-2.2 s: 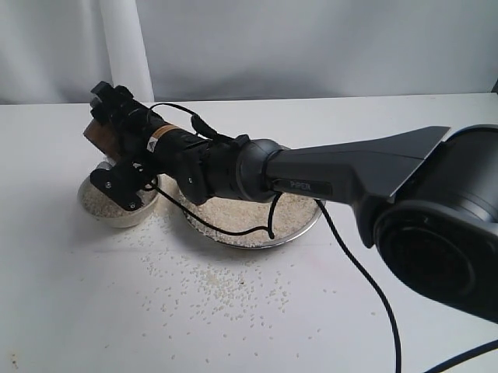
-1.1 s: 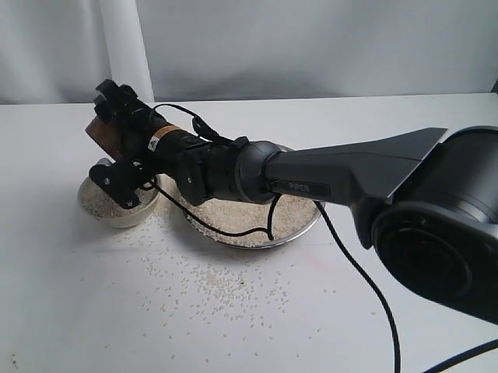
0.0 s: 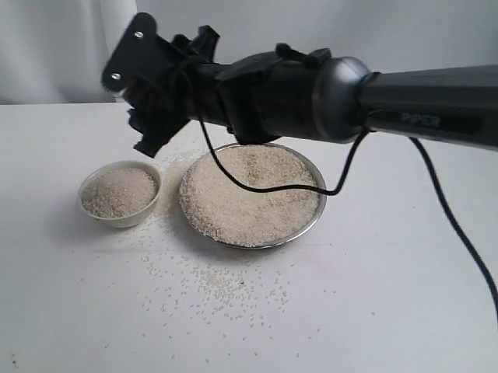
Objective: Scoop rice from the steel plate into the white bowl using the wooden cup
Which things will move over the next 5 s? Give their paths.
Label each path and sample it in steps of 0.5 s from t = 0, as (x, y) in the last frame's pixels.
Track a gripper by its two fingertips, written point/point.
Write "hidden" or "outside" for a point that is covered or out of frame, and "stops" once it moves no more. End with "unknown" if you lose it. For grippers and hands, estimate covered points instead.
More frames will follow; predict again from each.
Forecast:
wooden cup: (140, 95) (221, 94) (282, 82) (285, 114) (288, 145) (290, 161) (291, 168) (289, 174) (273, 181) (257, 187) (246, 187)
robot's right gripper: (133, 110)/(161, 62) (250, 102)/(286, 70) (273, 107)/(311, 77) (255, 131)/(289, 100) (272, 176)/(294, 137) (333, 196)/(329, 152) (336, 192)/(323, 149) (321, 175)/(296, 138) (298, 194)/(277, 156) (275, 204)/(260, 164) (255, 211)/(248, 168)

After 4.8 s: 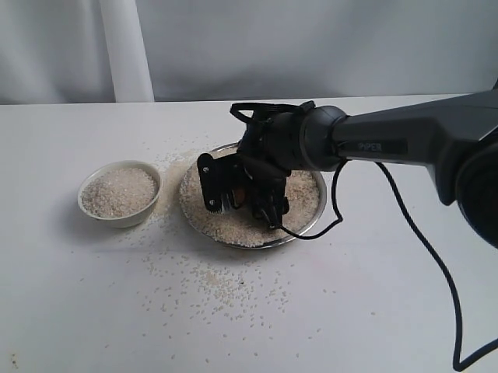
wooden cup: (247, 191) (243, 182) (240, 176) (241, 157) (215, 119) (151, 91) (143, 121) (138, 141) (142, 148) (155, 144) (161, 139)
robot's right gripper: (265, 208)/(256, 166) (248, 211)/(249, 169) (247, 203)/(260, 164) (242, 191)/(263, 154) (231, 140)/(257, 101) (151, 110)/(179, 64) (148, 157)/(156, 110) (163, 160)/(158, 112) (170, 166)/(158, 120) (175, 155)/(152, 112) (177, 149)/(147, 110)

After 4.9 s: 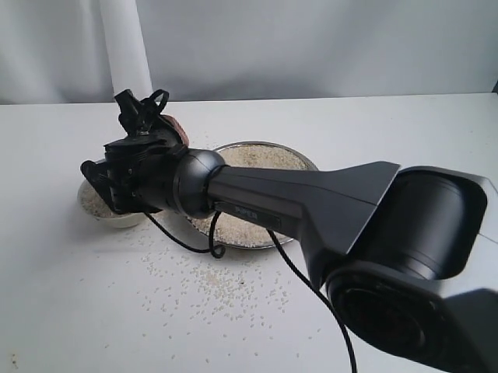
wooden cup: (164, 140) (150, 134) (135, 134) (148, 144) (206, 150) (264, 156) (265, 170) (256, 174) (245, 174) (237, 176) (227, 173)
robot's right gripper: (178, 154)/(151, 114) (168, 140)/(132, 104) (155, 148)/(121, 110) (160, 133)/(160, 81) (276, 123)/(281, 76) (301, 168)/(292, 128) (285, 181)/(271, 142) (271, 191)/(261, 152) (251, 204)/(251, 165) (237, 207)/(242, 170) (229, 214)/(238, 177)

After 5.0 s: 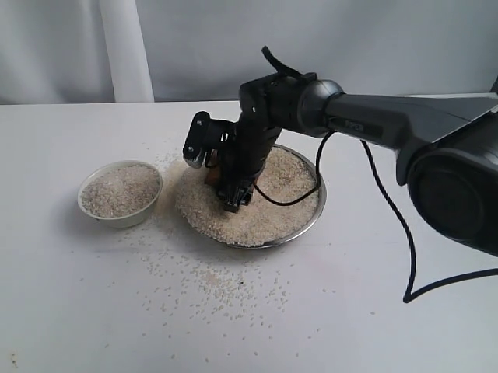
wooden cup: (227, 173) (223, 169) (218, 165) (183, 147) (148, 129) (133, 119) (135, 129) (134, 132) (129, 135) (120, 142) (120, 145)
robot's right gripper: (229, 214)/(238, 177) (221, 205)/(235, 172) (216, 192)/(231, 161) (197, 167)/(214, 136) (151, 138)/(167, 97) (118, 138)/(129, 89) (123, 143)/(129, 96) (135, 152)/(130, 105) (139, 151)/(129, 105) (136, 157)/(120, 112) (139, 157)/(120, 114)

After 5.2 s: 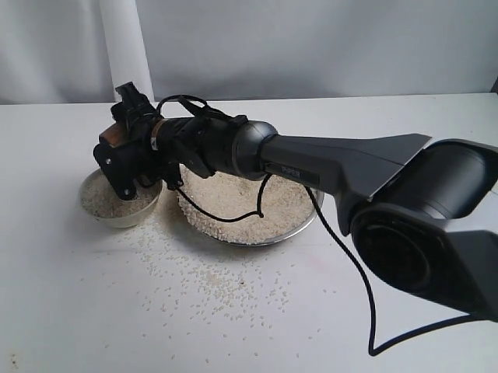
wooden cup: (121, 146) (114, 152) (115, 152) (122, 149) (97, 153) (121, 145) (109, 78) hidden (430, 19) hidden hidden
robot's right gripper: (141, 156)/(118, 115) (140, 156)/(111, 119) (139, 157)/(106, 122) (151, 146)/(113, 115) (128, 146)/(87, 115) (155, 139)/(117, 106) (133, 97)/(129, 38) (222, 24)/outside (374, 53)/(440, 13) (455, 76)/outside outside

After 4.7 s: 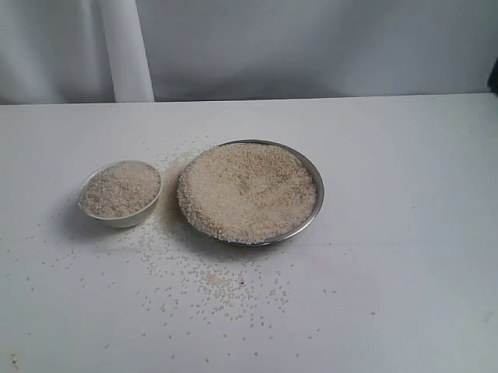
wooden cup: hidden hidden hidden hidden hidden (493, 53) (420, 99) (385, 134) (378, 138) (377, 138) (377, 148)
robot's right gripper: outside outside outside outside outside (480, 59)/outside (381, 101)/(435, 93) (360, 153)/(405, 148) (351, 147)/(395, 142) (351, 147)/(395, 142) (360, 158)/(405, 158)

